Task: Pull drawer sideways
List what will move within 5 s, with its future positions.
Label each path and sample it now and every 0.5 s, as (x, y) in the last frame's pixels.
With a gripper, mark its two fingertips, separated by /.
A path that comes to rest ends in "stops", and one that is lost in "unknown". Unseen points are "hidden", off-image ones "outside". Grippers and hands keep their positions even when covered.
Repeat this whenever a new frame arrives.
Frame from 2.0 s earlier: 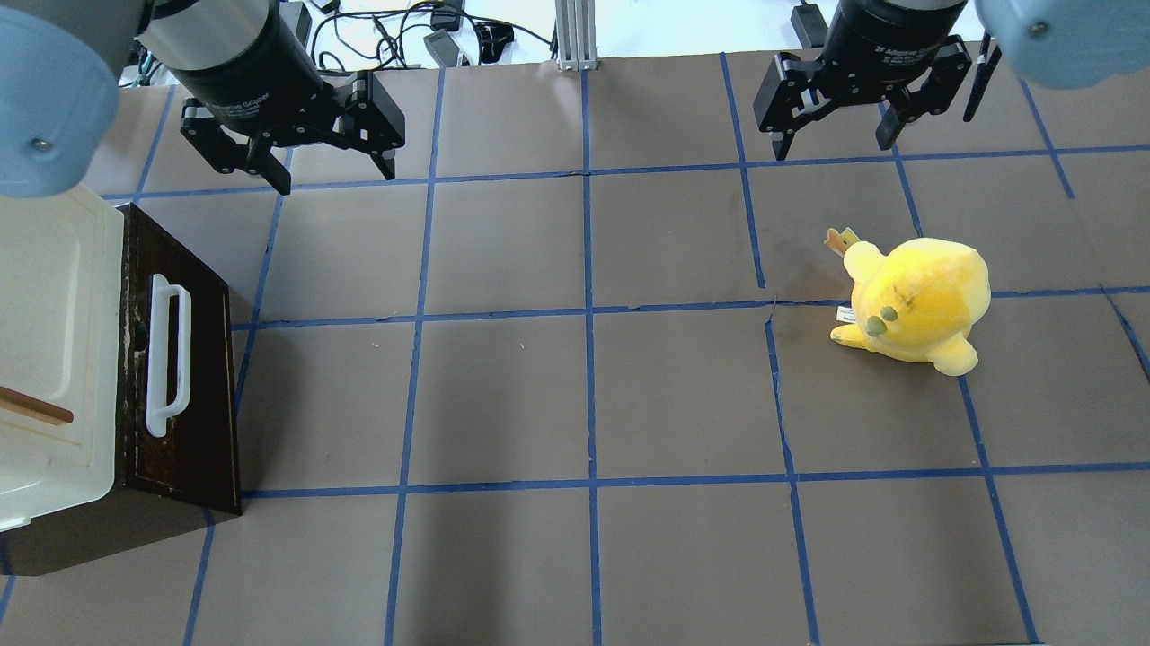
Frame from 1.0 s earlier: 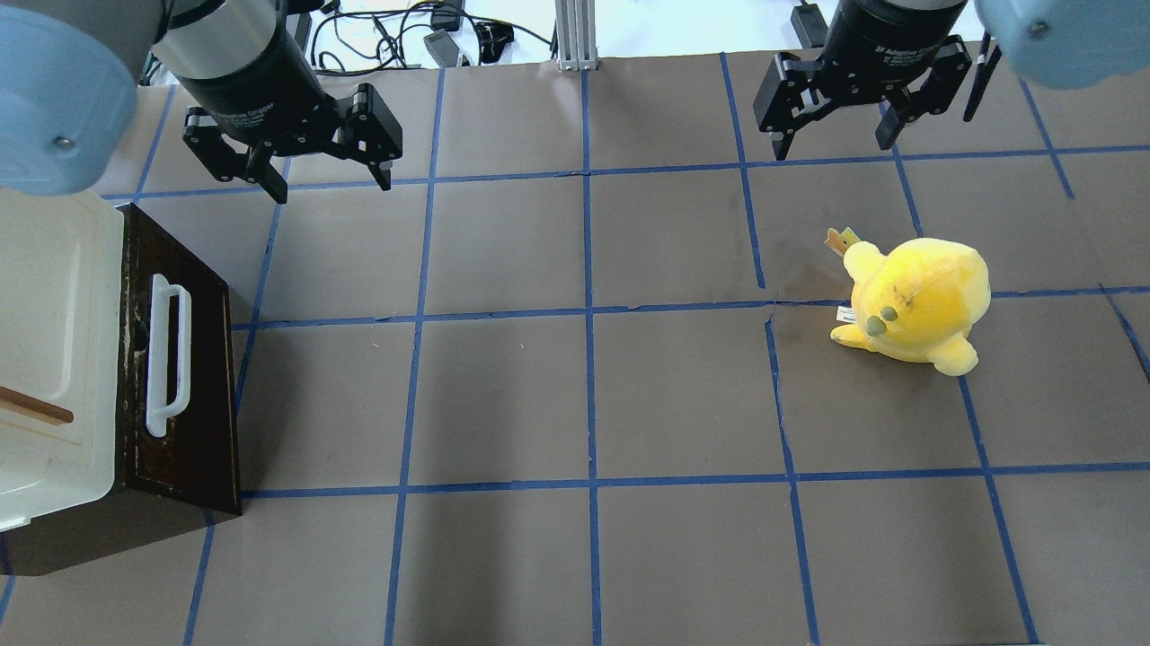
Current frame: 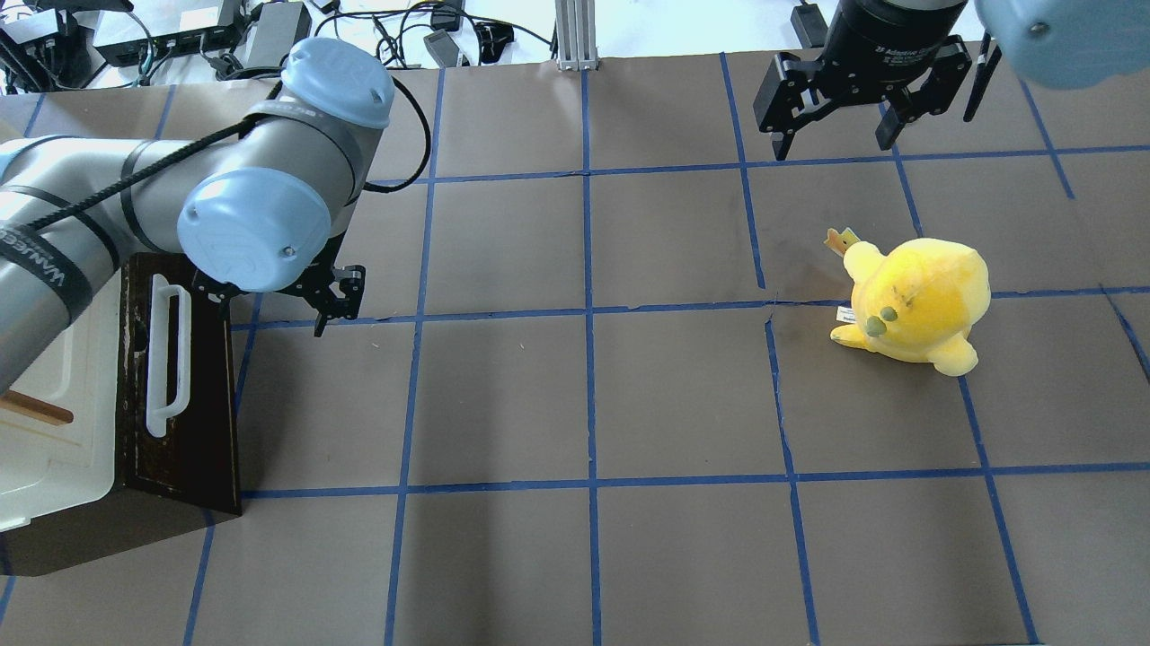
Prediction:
robot's left gripper: (230, 314)/(317, 329) (216, 330)/(293, 357) (202, 330)/(273, 364) (190, 323)/(256, 361) (190, 323)/(256, 361) (191, 324)/(256, 362) (190, 326)/(255, 364) (172, 325)/(237, 365) (160, 325)/(218, 362) (152, 333)/(201, 364) (161, 345)/(188, 361)

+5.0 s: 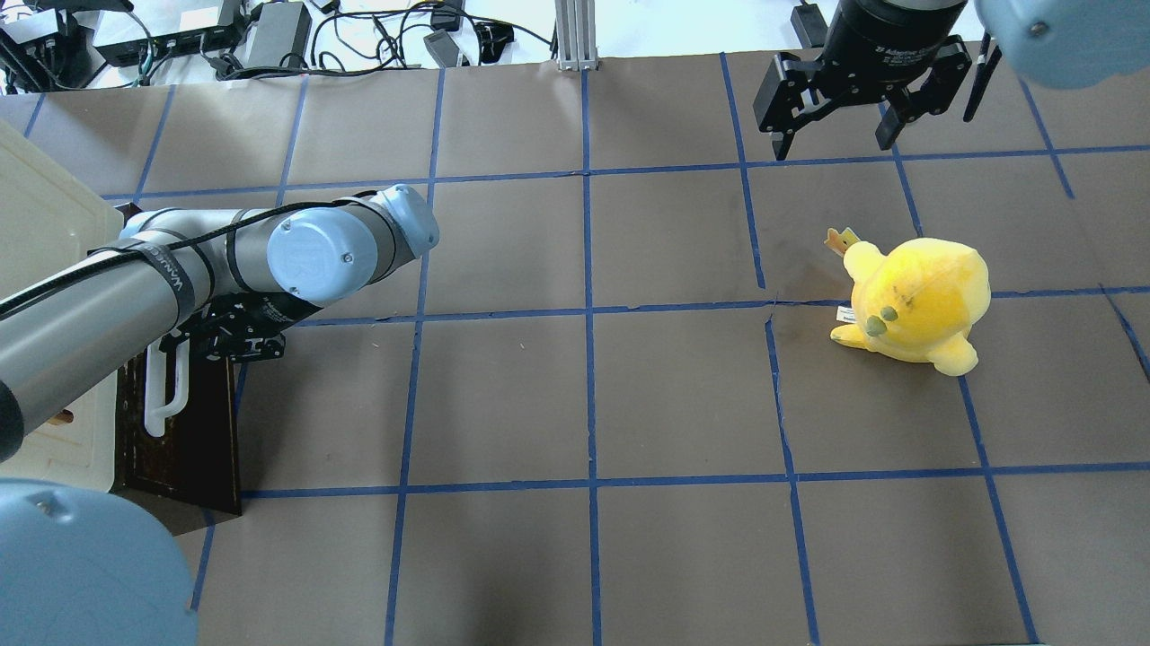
wooden drawer with white handle: (104, 359) (105, 359) (108, 359) (113, 357) (122, 356) (132, 355) (142, 354) (151, 352) (158, 351) (167, 350) (170, 348)
robot's left gripper: (162, 345)/(187, 361) (168, 348)/(184, 358) (172, 348)/(188, 357) (177, 347)/(192, 357) (190, 343)/(206, 353) (203, 341)/(217, 351) (213, 339)/(227, 349) (221, 336)/(235, 347) (229, 334)/(243, 345) (239, 332)/(253, 343) (244, 329)/(257, 340)

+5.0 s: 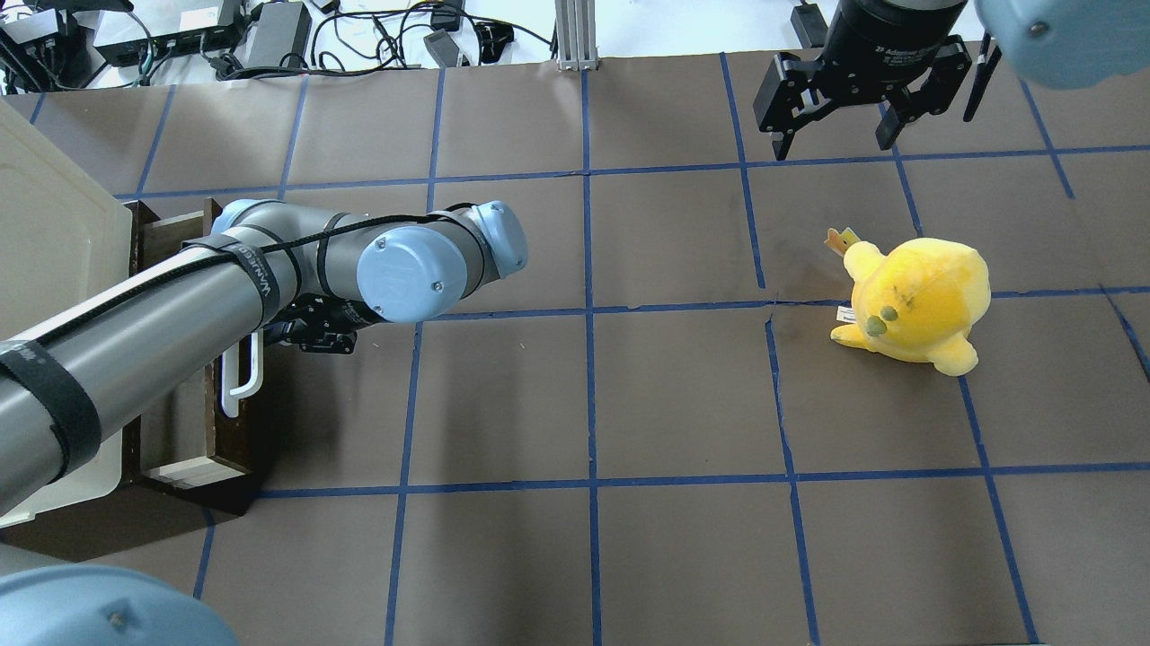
wooden drawer with white handle: (171, 348) (171, 348) (176, 350) (176, 350) (176, 350) (176, 350) (177, 350) (186, 349) (195, 346) (202, 346) (207, 346)
robot's left gripper: (244, 329)/(257, 340) (244, 328)/(257, 339) (236, 316)/(267, 341) (235, 313)/(270, 342) (240, 318)/(272, 345) (242, 322)/(268, 344) (249, 329)/(263, 341) (261, 326)/(275, 337) (271, 320)/(285, 331) (279, 319)/(293, 330) (274, 309)/(304, 333)

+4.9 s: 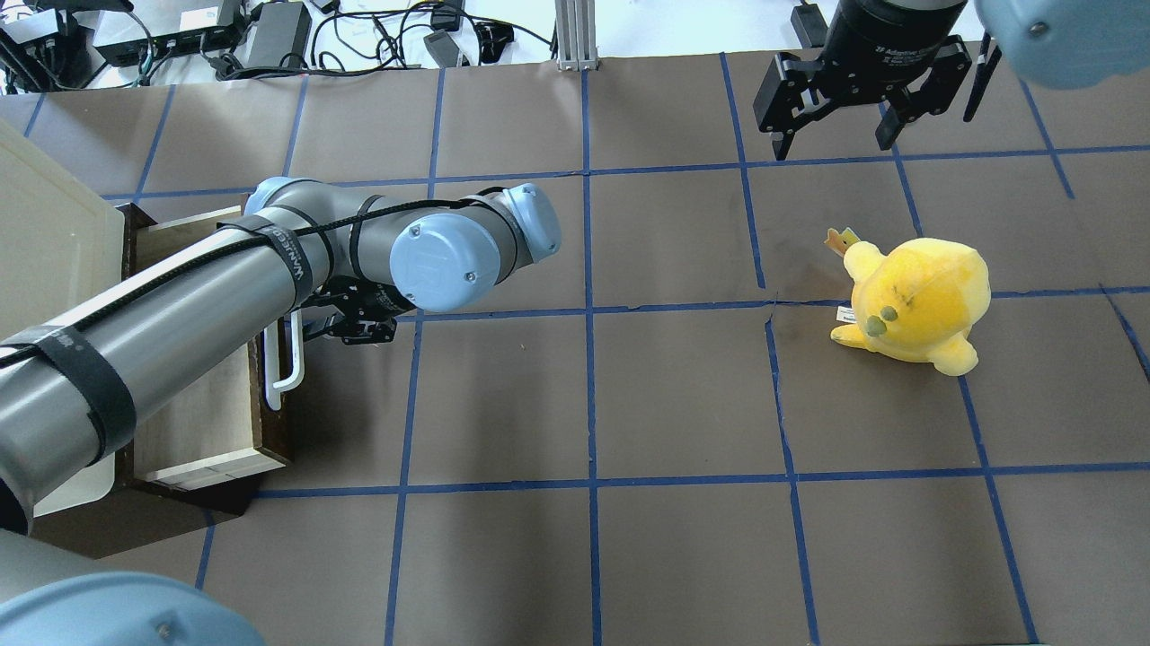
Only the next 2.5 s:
robot's left gripper: (278, 314)/(299, 331) (277, 274)/(340, 320) (273, 245)/(356, 289) (295, 242)/(390, 268) (262, 212)/(359, 219) (288, 208)/(382, 204)

